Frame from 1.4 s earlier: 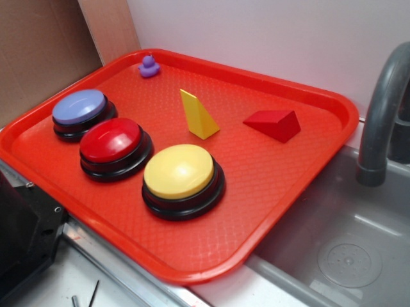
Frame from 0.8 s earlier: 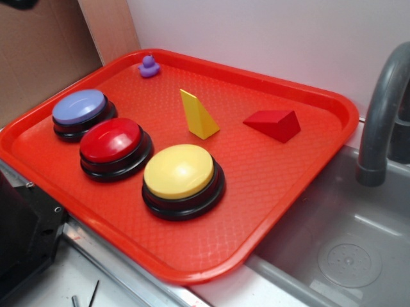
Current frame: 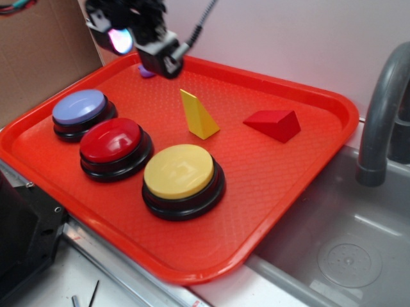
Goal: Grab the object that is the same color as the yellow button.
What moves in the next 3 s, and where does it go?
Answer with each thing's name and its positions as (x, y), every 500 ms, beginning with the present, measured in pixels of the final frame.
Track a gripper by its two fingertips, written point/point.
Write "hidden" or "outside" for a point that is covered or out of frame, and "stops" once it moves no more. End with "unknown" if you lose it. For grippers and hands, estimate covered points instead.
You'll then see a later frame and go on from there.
yellow wedge block: (199, 116) (200, 116) (200, 116) (200, 115) (196, 100) (182, 56) (167, 13)
robot's right gripper: (126, 51)/(166, 67) (165, 87)/(205, 106) (181, 103)/(219, 123) (185, 110)/(221, 129) (187, 110)/(215, 125) (169, 59)/(200, 67) outside

